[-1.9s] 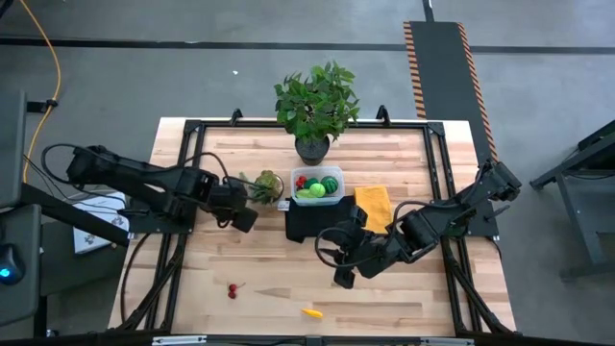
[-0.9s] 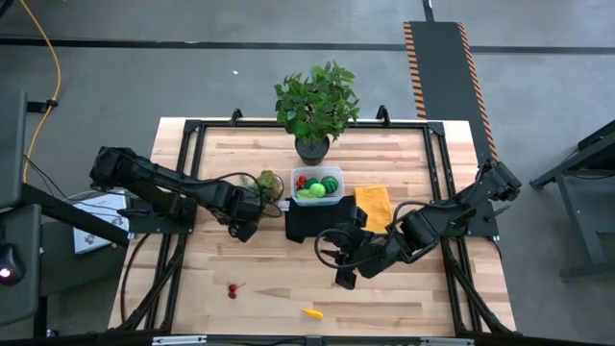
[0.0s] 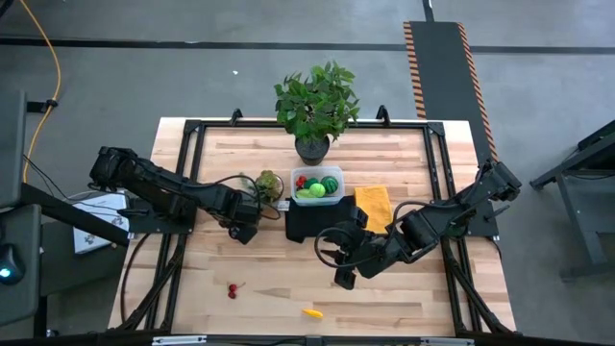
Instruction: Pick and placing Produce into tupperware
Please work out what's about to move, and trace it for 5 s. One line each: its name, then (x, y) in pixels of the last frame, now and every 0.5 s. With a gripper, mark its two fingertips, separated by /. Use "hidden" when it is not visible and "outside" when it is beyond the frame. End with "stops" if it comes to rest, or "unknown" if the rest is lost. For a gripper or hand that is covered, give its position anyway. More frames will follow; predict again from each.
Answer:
pink toy peach: hidden hidden hidden hidden hidden hidden hidden hidden (288, 247) (301, 233) (309, 214)
robot's left gripper: (229, 220)/(239, 229) (232, 217)/(241, 226) (227, 219)/(236, 228) (232, 221)/(241, 230) (233, 222)/(240, 229) (234, 224)/(239, 229) (233, 231)/(238, 236) (251, 244)/(255, 249) (283, 248)/(284, 252) (302, 232)/(302, 236) (310, 211)/(310, 217)
robot's right gripper: (321, 251)/(324, 242) (321, 251)/(324, 241) (321, 250)/(323, 241) (320, 249)/(323, 239) (320, 249)/(323, 239) (320, 249)/(323, 239) (319, 249)/(322, 240) (316, 250)/(318, 241) (315, 250)/(318, 241) (310, 252)/(312, 242) (308, 250)/(310, 240)

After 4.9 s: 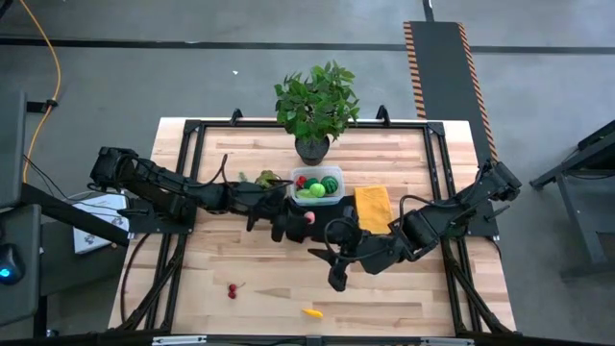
pink toy peach: (308, 217) (309, 199) (304, 188) (298, 177) (299, 177) (302, 179) (303, 182) stops
robot's left gripper: (310, 214)/(310, 220) (309, 195)/(311, 202) (302, 182)/(304, 189) (296, 169)/(299, 177) (298, 175)/(301, 182) (301, 174)/(304, 181) (303, 178)/(306, 185) (304, 178)/(308, 188) (306, 191)/(307, 197) (295, 227)/(293, 231) (271, 282)/(267, 287)
robot's right gripper: (308, 250)/(311, 240) (307, 247)/(310, 237) (306, 238)/(310, 229) (304, 231)/(309, 222) (305, 231)/(309, 222) (306, 231)/(309, 222) (306, 231)/(310, 223) (306, 232)/(310, 223) (307, 232)/(310, 223) (307, 235)/(311, 226) (310, 247)/(313, 237)

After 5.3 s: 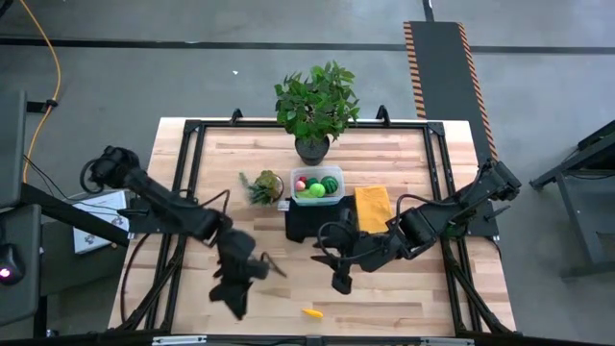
robot's left gripper: (244, 314)/(241, 319) (208, 339)/outside (191, 329)/(194, 336) (210, 306)/(214, 313) (216, 296)/(219, 304) (224, 290)/(227, 299) (226, 289)/(227, 298) (222, 281)/(225, 288) (230, 285)/(231, 293) (235, 279)/(236, 288) (242, 281)/(244, 290)
robot's right gripper: (311, 257)/(313, 247) (314, 265)/(314, 254) (315, 269)/(315, 258) (316, 271)/(316, 260) (319, 270)/(319, 259) (319, 269)/(319, 258) (318, 267)/(318, 256) (317, 264)/(318, 254) stops

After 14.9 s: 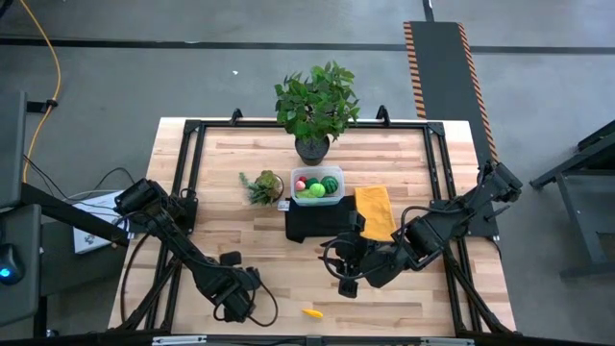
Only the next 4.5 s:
robot's left gripper: (240, 283)/(241, 292) (241, 281)/(242, 290) (239, 282)/(240, 291) (239, 284)/(239, 287) (239, 286)/(239, 286) (241, 287)/(241, 287) (256, 279)/(256, 279) (277, 267)/(277, 267) (301, 243)/(301, 243) (325, 216)/(325, 216)
robot's right gripper: (319, 257)/(321, 247) (319, 257)/(321, 247) (319, 257)/(321, 247) (319, 257)/(321, 247) (319, 257)/(321, 247) (319, 256)/(320, 245) (313, 254)/(315, 244) (308, 254)/(309, 243) (305, 249)/(306, 236) (347, 216)/(350, 204)

